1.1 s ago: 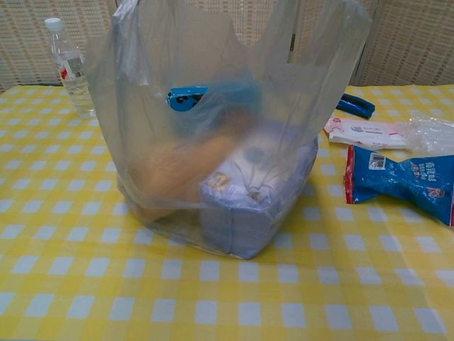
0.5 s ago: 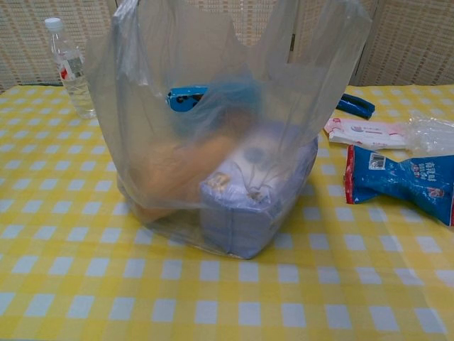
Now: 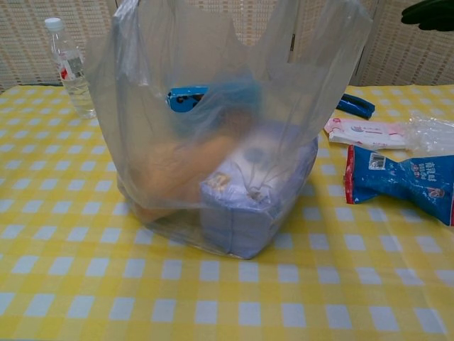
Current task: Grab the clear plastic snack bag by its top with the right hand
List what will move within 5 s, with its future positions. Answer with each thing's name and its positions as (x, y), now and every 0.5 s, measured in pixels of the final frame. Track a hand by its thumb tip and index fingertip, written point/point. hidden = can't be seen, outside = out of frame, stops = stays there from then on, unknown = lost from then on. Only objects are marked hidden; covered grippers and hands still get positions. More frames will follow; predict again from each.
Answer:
clear plastic snack bag: (216, 129) (216, 129) (216, 129) (215, 129) (213, 130) (211, 131) (209, 134) (208, 137) (204, 138) (198, 137) (193, 134)
right robot hand: (453, 139)/(402, 13) (399, 133)/(336, 10) (350, 122)/(288, 14) (303, 114)/(243, 8) (280, 100)/(221, 2) (255, 98)/(198, 8) (227, 115)/(175, 19) (198, 124)/(150, 27) (163, 118)/(119, 20) (127, 98)/(95, 8) (98, 65)/(80, 1)

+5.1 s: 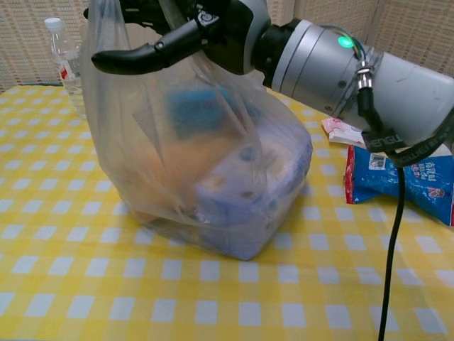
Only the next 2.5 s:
clear plastic snack bag: (192, 134) (189, 131) (178, 131) (183, 131) (176, 123) (144, 103)
right robot hand: (92, 59)/(77, 0) (63, 0)/(62, 0) (35, 0)/(39, 0) outside outside outside

